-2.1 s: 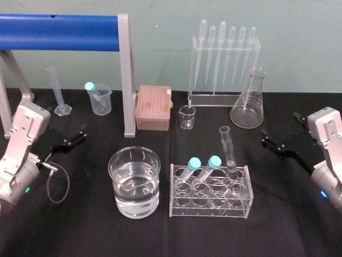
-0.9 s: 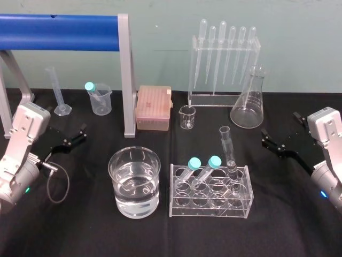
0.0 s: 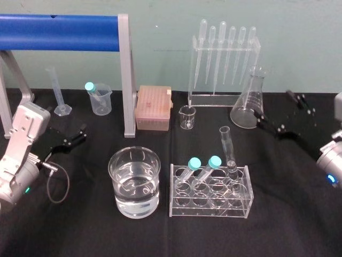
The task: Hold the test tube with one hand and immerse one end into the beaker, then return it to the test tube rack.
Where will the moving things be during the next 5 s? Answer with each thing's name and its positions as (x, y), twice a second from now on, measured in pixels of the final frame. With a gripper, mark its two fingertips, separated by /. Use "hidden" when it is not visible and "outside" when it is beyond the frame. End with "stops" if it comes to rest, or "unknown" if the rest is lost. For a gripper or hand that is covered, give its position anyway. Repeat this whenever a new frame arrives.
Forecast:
clear glass test tube: (231, 161) (231, 161) (231, 161) (231, 161) (231, 161) (231, 161) (231, 161) (231, 160) (233, 158) (234, 147) (235, 122)
robot's right gripper: (254, 105)/(283, 89) (236, 101)/(259, 77) (217, 129)/(236, 103) (211, 141)/(229, 117) (209, 144)/(227, 120) (209, 143)/(227, 120) (211, 140)/(225, 121) (216, 135)/(222, 127) (217, 134)/(222, 128) (224, 119)/(229, 114) (241, 78)/(245, 74)

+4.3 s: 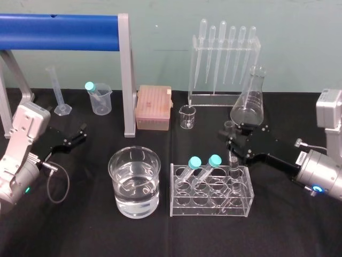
clear glass test tube: (234, 157) (235, 132) (236, 106) (234, 98) (232, 99) (232, 99) (230, 98) (214, 93) (184, 95) (156, 113) (132, 129)
robot's right gripper: (219, 131)/(224, 125) (236, 95)/(240, 90) (236, 64)/(241, 60) (225, 67)/(229, 63) (225, 67)/(229, 63) (225, 67)/(230, 62) (225, 67)/(230, 62) (210, 60)/(214, 55) (165, 61)/(168, 55) (130, 85)/(131, 77) (115, 102)/(117, 95)

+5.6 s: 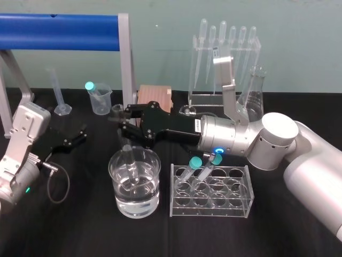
clear glass test tube: (126, 145) (126, 150) stops
robot's right gripper: (107, 120)/(109, 114) (107, 127)/(109, 120) stops

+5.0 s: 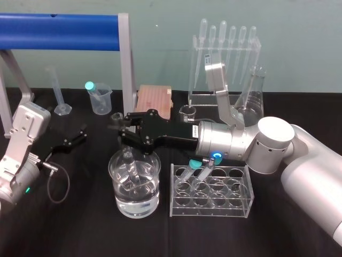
clear glass test tube: (127, 152) (127, 152) (127, 152) (127, 152) (127, 152) (127, 152) (127, 152) (127, 139) (139, 106) (174, 70) (206, 67)
robot's right gripper: (107, 128)/(109, 121) (107, 128)/(109, 121) (107, 128)/(109, 121) (107, 128)/(109, 121) (107, 128)/(109, 121) (107, 128)/(109, 121) (107, 128)/(109, 121) (109, 112)/(110, 105) (123, 71)/(126, 63) (169, 37)/(173, 31) (198, 35)/(203, 30)

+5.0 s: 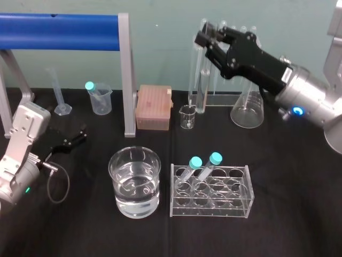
clear glass test tube: (206, 67) (243, 90) (258, 124) (249, 130) (241, 137) (238, 145) (235, 154) stops
robot's right gripper: (198, 35)/(203, 30) (235, 58)/(241, 53) (247, 91)/(253, 86) (238, 106)/(243, 102) (230, 103)/(234, 99) (227, 114)/(232, 110) (224, 126)/(229, 122) (223, 127)/(228, 123) (218, 129)/(231, 119) (215, 132)/(235, 115) (259, 65)/(288, 48)

